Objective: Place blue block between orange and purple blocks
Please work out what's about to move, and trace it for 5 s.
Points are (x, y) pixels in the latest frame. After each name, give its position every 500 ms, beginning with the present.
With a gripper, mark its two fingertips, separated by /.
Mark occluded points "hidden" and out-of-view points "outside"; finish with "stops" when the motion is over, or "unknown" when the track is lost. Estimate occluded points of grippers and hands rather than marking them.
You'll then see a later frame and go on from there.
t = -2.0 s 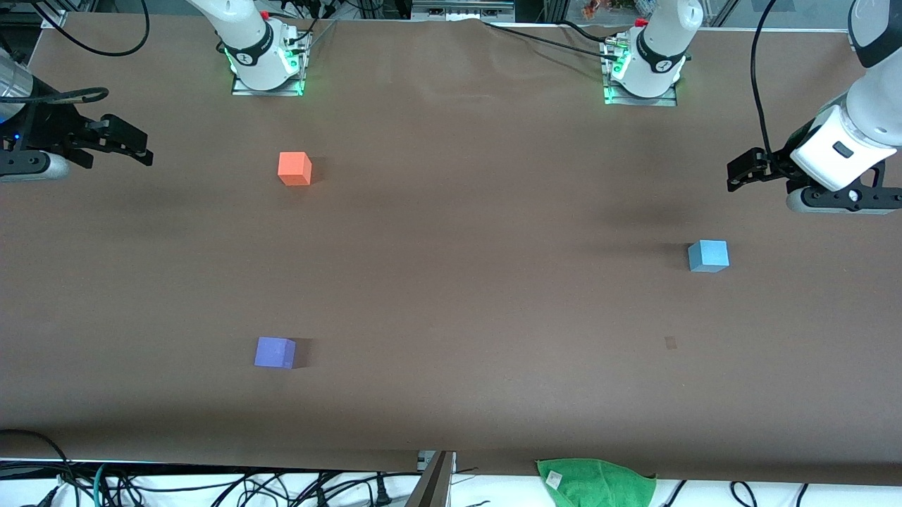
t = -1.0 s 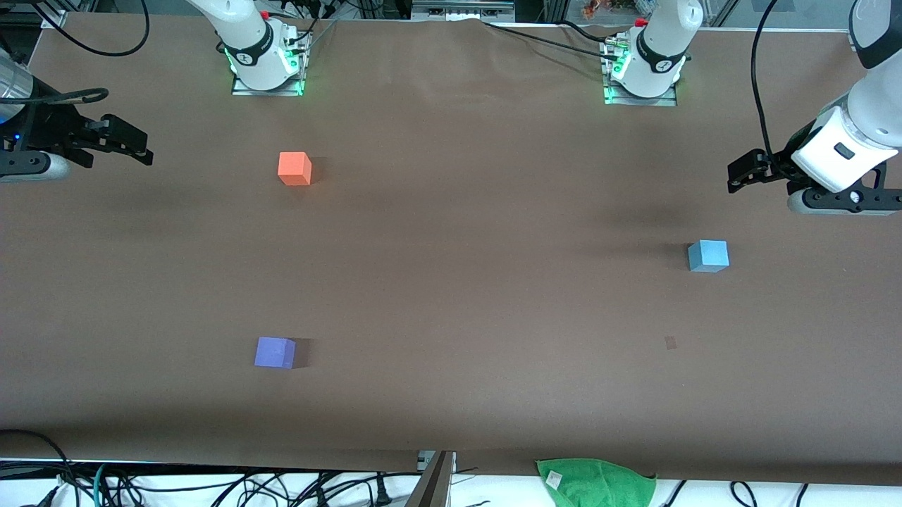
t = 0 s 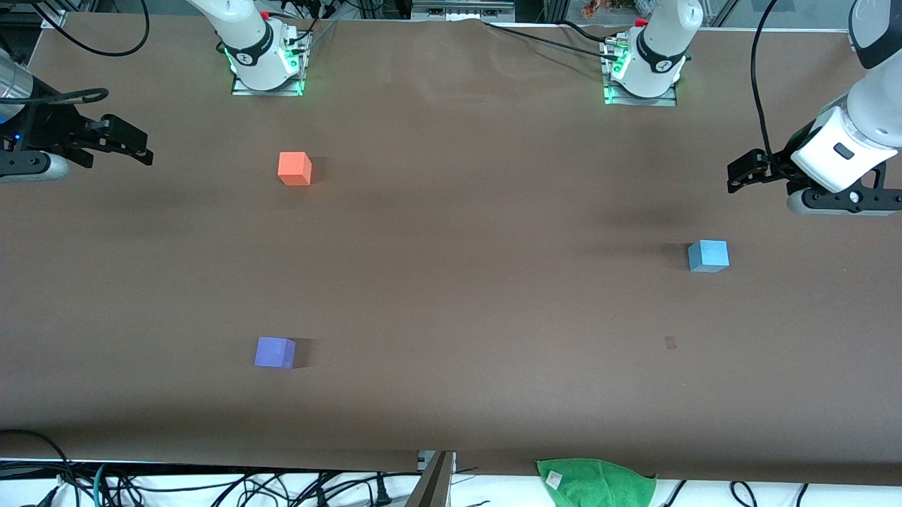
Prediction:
light blue block: (708, 255) (708, 255) (708, 255) (708, 255) (708, 255) (708, 255) (706, 255) (701, 253) (696, 252) (636, 248) hidden
robot's left gripper: (732, 187)/(785, 188) (732, 187)/(785, 188) (733, 187)/(787, 188) (756, 208)/(806, 209) (738, 252)/(782, 253) (709, 255)/(749, 258) (692, 255)/(728, 258) (692, 261)/(716, 264) (682, 247)/(709, 255) (564, 237)/(591, 245) (476, 246)/(500, 250)

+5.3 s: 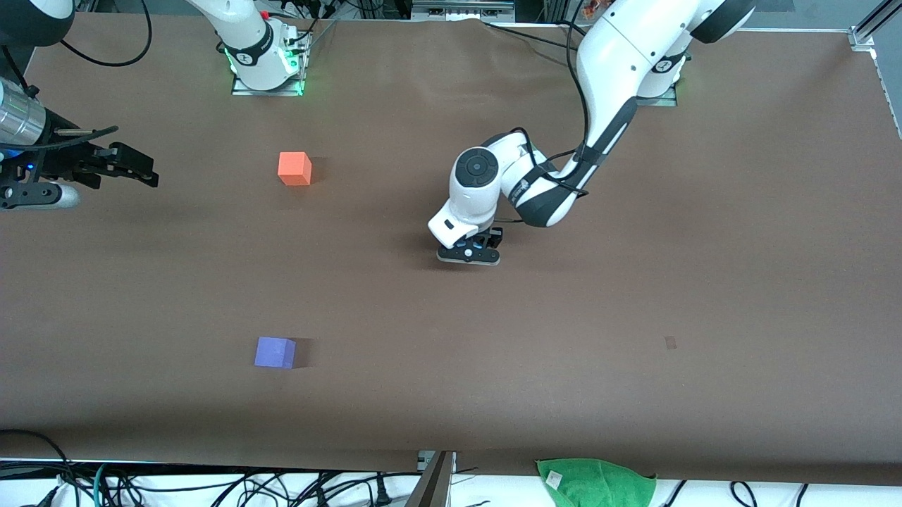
robot's left gripper: (456, 244)/(480, 246) (449, 244)/(485, 247) (484, 247)/(525, 249) (605, 246)/(654, 256) (689, 228)/(742, 245) (764, 216)/(821, 230) (765, 179)/(822, 186) (751, 179)/(806, 184) stops
robot's right gripper: (101, 183)/(154, 181) (102, 183)/(155, 181) (117, 192)/(168, 190) (173, 219)/(219, 218) (287, 224)/(330, 232) (425, 245)/(461, 255) (445, 251)/(480, 260) (452, 248)/(488, 256) (458, 245)/(487, 250) (440, 263)/(464, 266) (338, 279)/(364, 280)

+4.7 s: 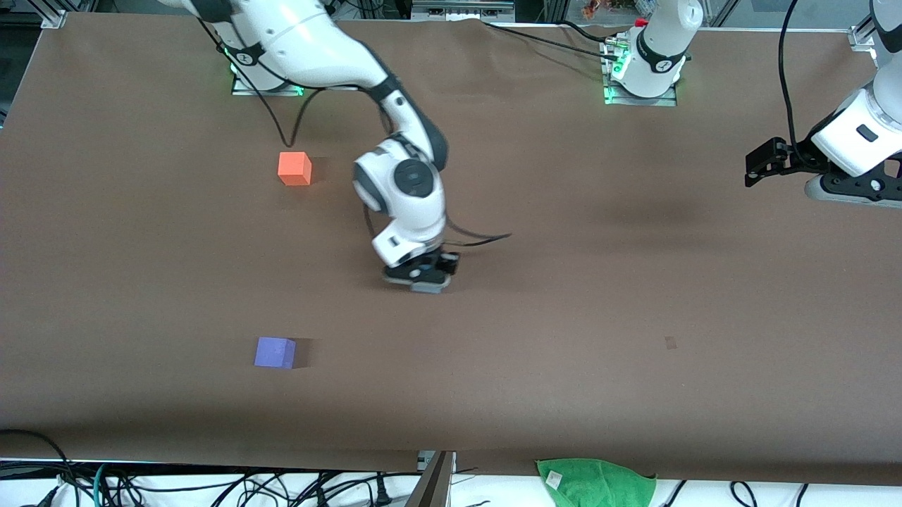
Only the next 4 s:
robot's right gripper: (415, 274)/(439, 277) (303, 274)/(328, 272) (261, 249)/(284, 246) (271, 252)/(293, 250) (273, 252)/(295, 252) (273, 252)/(296, 253) (257, 253)/(292, 254) (179, 234)/(223, 234) (116, 180)/(169, 177)

